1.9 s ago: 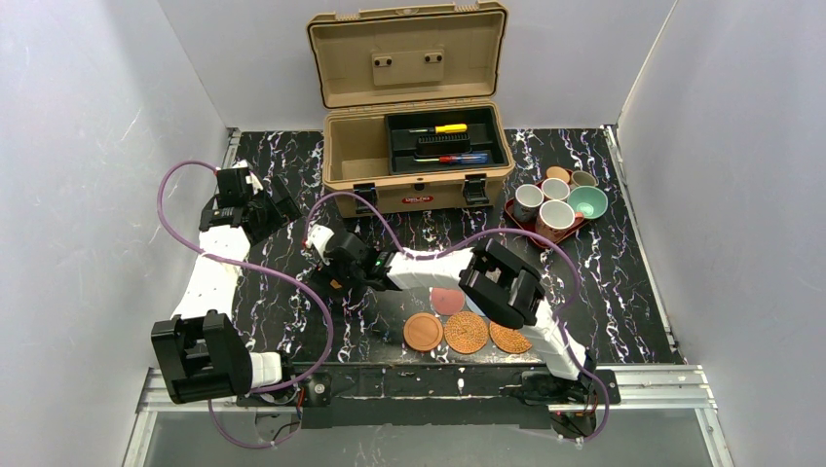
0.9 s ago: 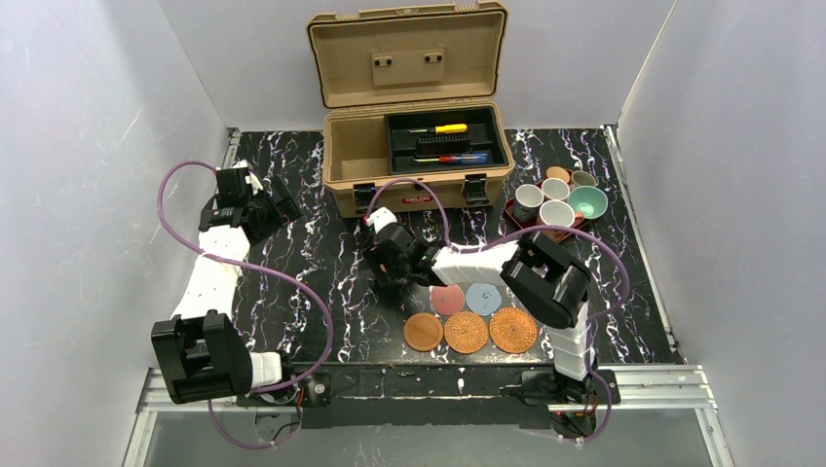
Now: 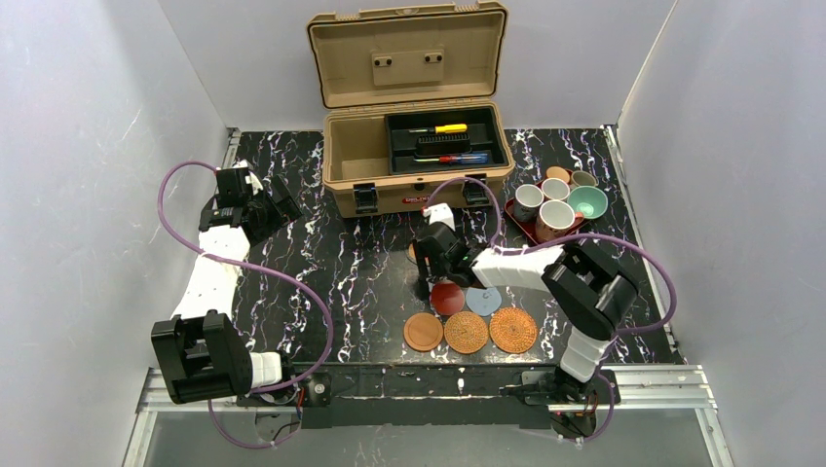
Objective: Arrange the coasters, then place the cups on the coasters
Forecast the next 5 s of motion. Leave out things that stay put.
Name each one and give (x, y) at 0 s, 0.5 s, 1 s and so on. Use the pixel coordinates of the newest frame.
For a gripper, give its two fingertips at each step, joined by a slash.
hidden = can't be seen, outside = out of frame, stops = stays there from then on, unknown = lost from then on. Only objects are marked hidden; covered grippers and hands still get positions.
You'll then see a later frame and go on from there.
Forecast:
small orange coaster: (421, 253) (422, 255) (422, 255) (422, 255) (425, 254) (434, 257) (445, 264) (456, 268) stops
robot's right gripper: (425, 264)/(453, 257) (438, 271)/(471, 261) (405, 250)/(433, 235) (395, 252)/(419, 234) (393, 253)/(415, 235) (409, 251)/(429, 236) (423, 255)/(443, 243) (435, 257)/(457, 246) (440, 262)/(462, 252) stops

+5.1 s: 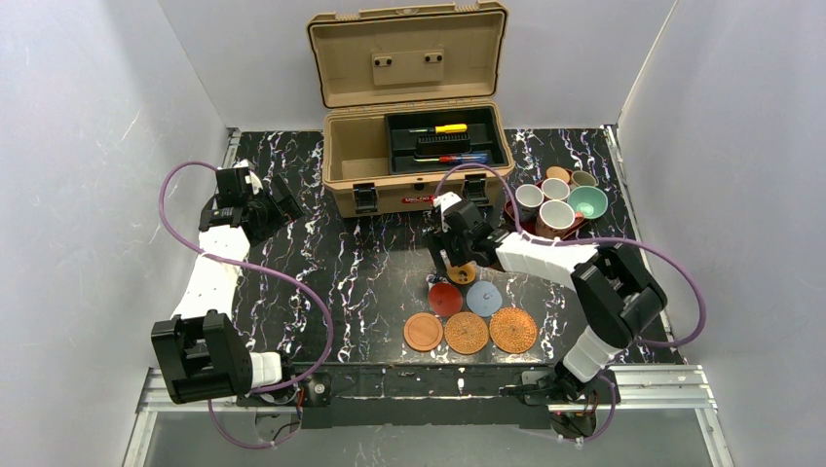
large pink mug: (554, 221) (554, 221) (554, 221) (554, 221) (554, 221) (553, 223) (554, 224) (567, 220) (546, 215) (496, 242) (474, 262)
robot's left gripper: (277, 231)/(304, 211) (265, 228)/(295, 209) (272, 215)/(307, 202) (282, 207)/(318, 198) (284, 207)/(321, 199) stops
robot's right gripper: (436, 262)/(464, 248) (436, 238)/(468, 223) (522, 209)/(558, 209) (571, 204)/(600, 213) (564, 207)/(587, 214) (563, 223)/(577, 229) (571, 227)/(574, 228) (585, 223)/(588, 224) (577, 209)/(580, 210) (504, 239)/(507, 238) (482, 249)/(484, 247)

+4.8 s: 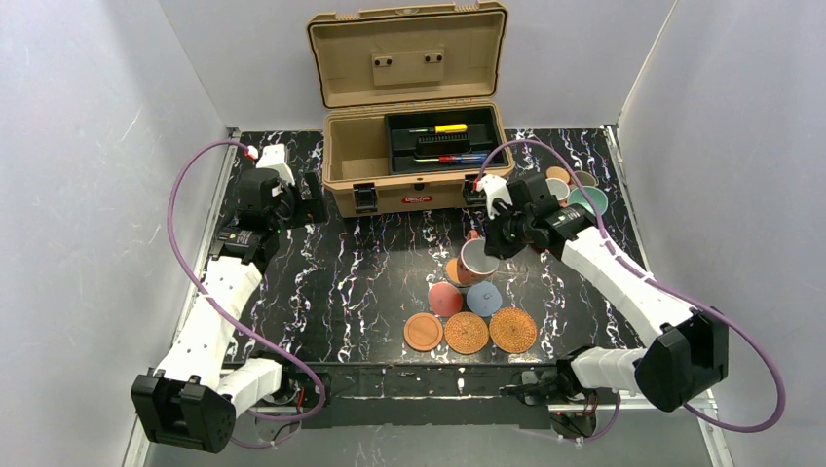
robot's right gripper: (486, 250)/(488, 249) (477, 252)/(479, 250) (474, 246)/(475, 244) (471, 242)/(473, 240) (472, 244)/(473, 242) (471, 244)/(473, 242) (470, 243)/(472, 241) (470, 243)/(471, 241) (470, 244)/(471, 242) (466, 245)/(472, 238) (464, 239)/(478, 223)

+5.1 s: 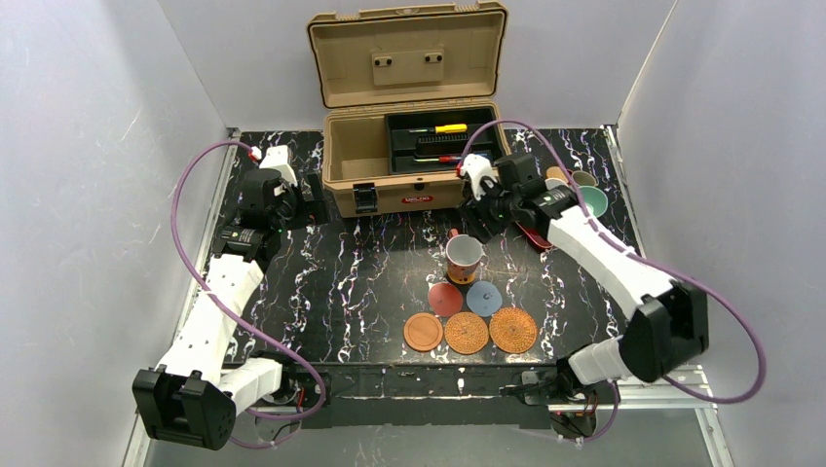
gray mug: hidden hidden (528, 203) (527, 203) (527, 203) (526, 204) (527, 207) (533, 213) (538, 219) stops
robot's right gripper: (467, 232)/(485, 215) (503, 195)/(536, 185) (546, 185)/(572, 198) (533, 195)/(554, 209) (535, 200)/(550, 211) (537, 203)/(543, 207) (545, 207)/(546, 208) (562, 212)/(563, 212) (553, 213)/(556, 213) (545, 208)/(567, 210) (553, 214)/(573, 222)

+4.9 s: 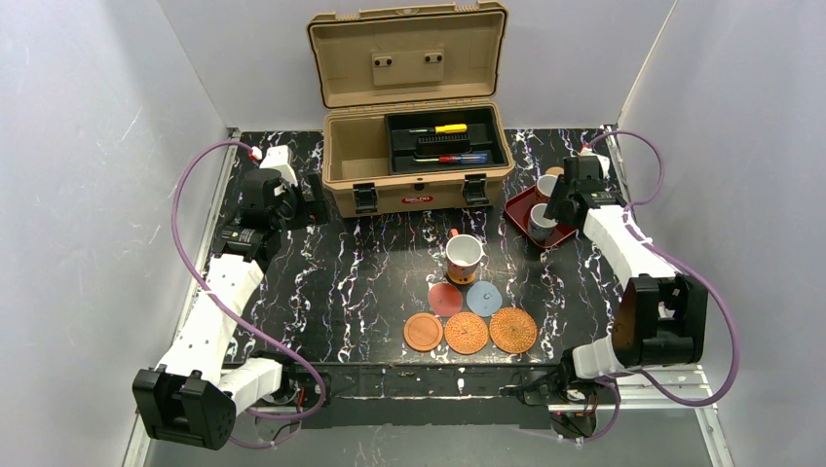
gray mug: (542, 223) (542, 224) (533, 218) (522, 210) (469, 243) (431, 274) (430, 286) (438, 292) stops
robot's right gripper: (553, 214)/(575, 221) (552, 225)/(560, 229) (563, 223)/(564, 224) (553, 207)/(554, 207) (478, 230)/(479, 229) (435, 268)/(436, 267) (445, 278)/(446, 278) (454, 285)/(455, 284) stops

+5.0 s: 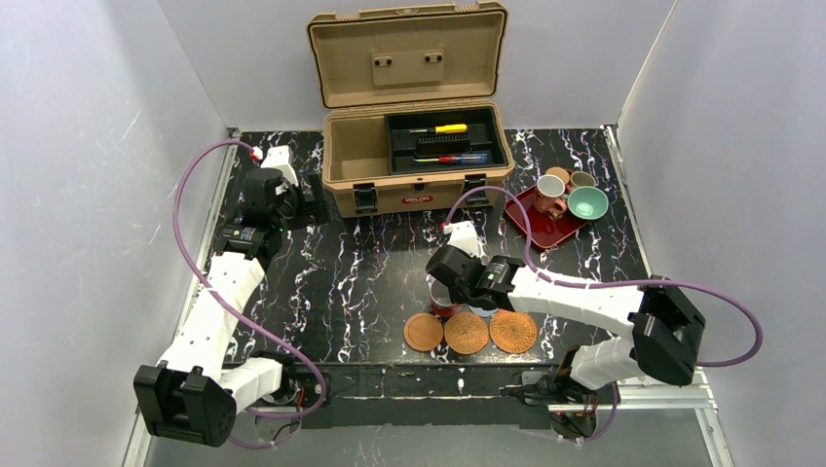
robot's right gripper: (458, 287)/(460, 287) (458, 286)/(459, 285) (455, 286)/(462, 285) (453, 287)/(466, 285) (447, 285)/(469, 281) (445, 268)/(472, 264) (485, 212)/(515, 212) (545, 179)/(568, 190) (539, 166)/(558, 175) (536, 179)/(552, 186) (538, 185)/(538, 185)

